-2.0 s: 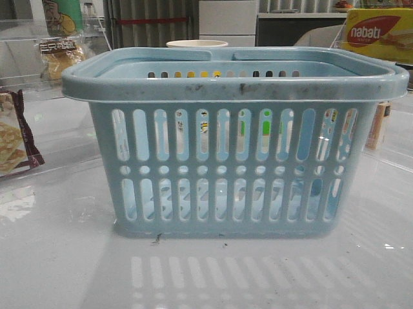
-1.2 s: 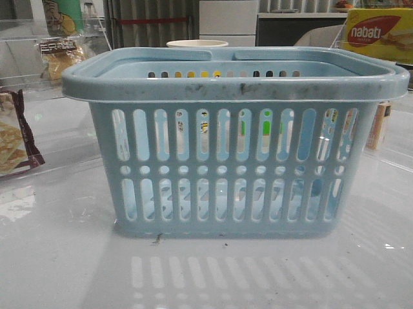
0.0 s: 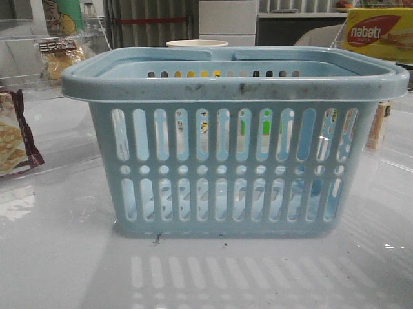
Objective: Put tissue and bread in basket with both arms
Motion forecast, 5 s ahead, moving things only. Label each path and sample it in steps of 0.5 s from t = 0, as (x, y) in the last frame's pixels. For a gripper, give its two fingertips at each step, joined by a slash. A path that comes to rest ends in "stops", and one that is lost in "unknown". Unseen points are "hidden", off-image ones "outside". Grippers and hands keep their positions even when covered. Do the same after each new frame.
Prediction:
black tissue pack: hidden hidden hidden hidden hidden hidden hidden hidden (302, 51) (275, 126) (278, 153)
right gripper: outside outside outside outside outside outside outside outside (288, 35)/(327, 41) (253, 87)/(292, 89) outside

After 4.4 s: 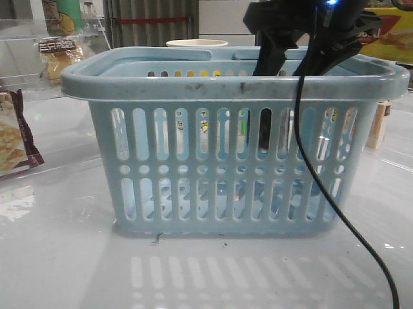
black tissue pack: (274, 120) (277, 147) (280, 173) (283, 200) stops
bread in clear wrapper: (63, 60) (63, 60) (63, 60) (63, 60) (63, 60) (63, 60) (63, 60) (63, 60) (73, 40) (84, 19) (109, 3)
left gripper: outside outside outside outside outside outside (50, 53)/(3, 42) (71, 60)/(22, 57) outside outside outside

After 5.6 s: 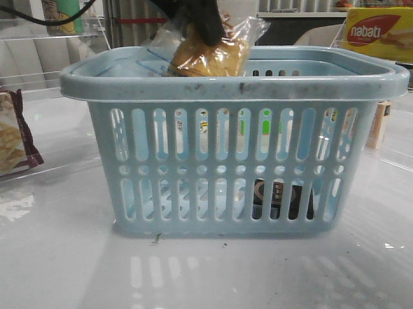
bread in clear wrapper: (206, 57) (203, 162) stops
left gripper: (214, 45)/(185, 35) (213, 19)/(166, 12) outside outside outside outside outside outside outside outside outside

